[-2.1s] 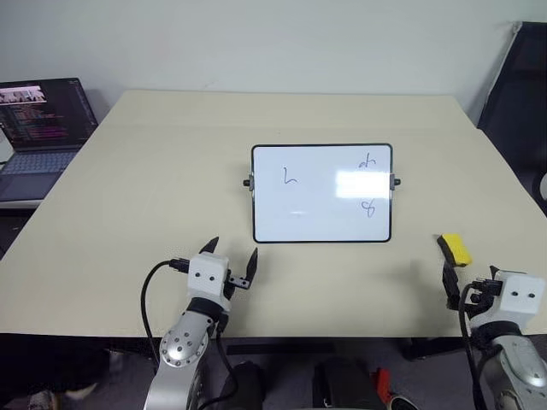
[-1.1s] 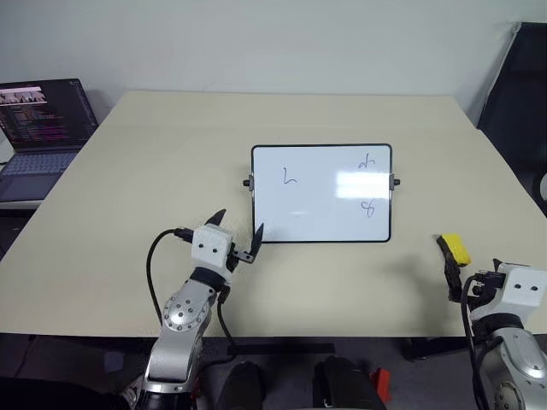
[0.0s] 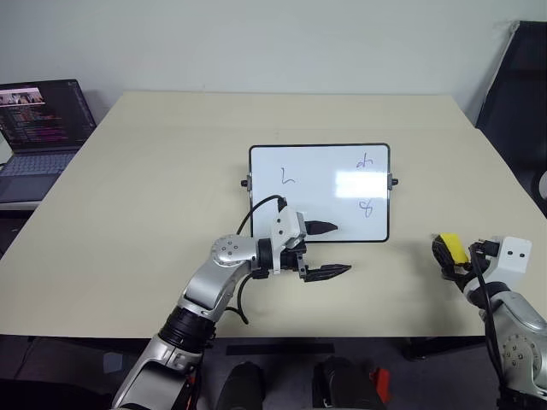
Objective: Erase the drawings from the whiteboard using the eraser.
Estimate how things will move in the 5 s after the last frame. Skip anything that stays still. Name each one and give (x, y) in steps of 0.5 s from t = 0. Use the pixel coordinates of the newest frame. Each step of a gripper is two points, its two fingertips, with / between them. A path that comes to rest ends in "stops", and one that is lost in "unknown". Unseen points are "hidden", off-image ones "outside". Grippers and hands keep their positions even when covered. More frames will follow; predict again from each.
yellow and black eraser: (452, 249) (451, 246) (450, 242) (449, 238) (419, 224) (388, 220) (379, 227) (381, 221) (384, 216) (383, 191) (379, 167)
left gripper: (338, 227)/(352, 266) (337, 224)/(352, 263) (336, 220)/(352, 258) (335, 216)/(351, 253) (319, 205)/(339, 238) (313, 201)/(334, 232) (310, 198)/(330, 228) (308, 195)/(329, 226) (307, 193)/(328, 223) (301, 181)/(324, 210) (297, 175)/(321, 203)
right gripper: (433, 241)/(472, 242) (433, 240)/(466, 240) (435, 238)/(463, 238) (437, 237)/(461, 236) (408, 224)/(430, 223) (378, 222)/(399, 219) (369, 229)/(390, 224) (372, 223)/(393, 219) (375, 217)/(395, 214) (373, 193)/(394, 190) (370, 169)/(391, 167)

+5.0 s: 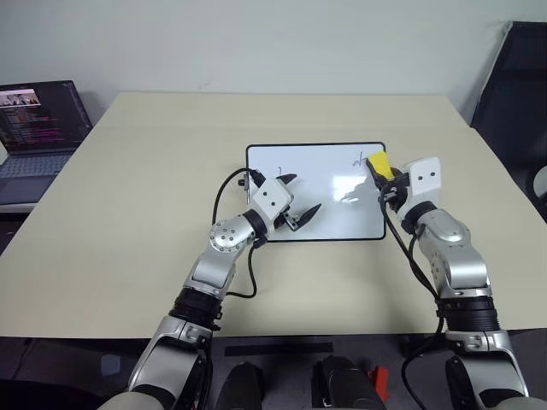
yellow and black eraser: (379, 167) (360, 173) (370, 165) (359, 163) (364, 161) (349, 170) (328, 171) (294, 170) (282, 187) (270, 202) (281, 188)
left gripper: (297, 175)/(321, 203) (298, 180)/(322, 208) (298, 182)/(322, 211) (298, 182)/(322, 210) (299, 183)/(324, 211) (284, 190)/(312, 216) (254, 198)/(286, 220) (244, 196)/(278, 216) (241, 197)/(276, 217) stops
right gripper: (370, 169)/(391, 167) (350, 175)/(371, 173) (361, 167)/(381, 165) (350, 165)/(370, 163) (355, 164)/(375, 161) (339, 173)/(360, 170) (319, 174)/(339, 170) (285, 175)/(304, 168) (275, 192)/(292, 184) (265, 208)/(281, 198) (274, 193)/(291, 183)

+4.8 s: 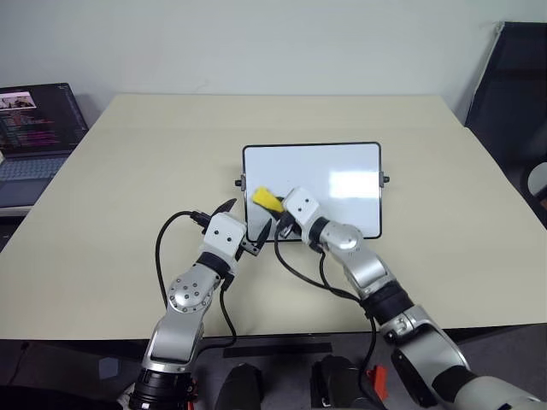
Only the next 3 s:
yellow and black eraser: (268, 202) (300, 167) (330, 180) (420, 214) (433, 234) (439, 246) (440, 248)
left gripper: (237, 198)/(272, 218) (239, 199)/(273, 220) (264, 192)/(296, 217) (314, 213)/(329, 249) (316, 224)/(326, 262) (316, 231)/(323, 269) (312, 233)/(322, 270)
right gripper: (262, 208)/(278, 196) (293, 171)/(310, 164) (322, 184)/(340, 178) (410, 218)/(431, 214) (423, 234)/(444, 232) (428, 244)/(453, 244) (429, 242)/(461, 244)

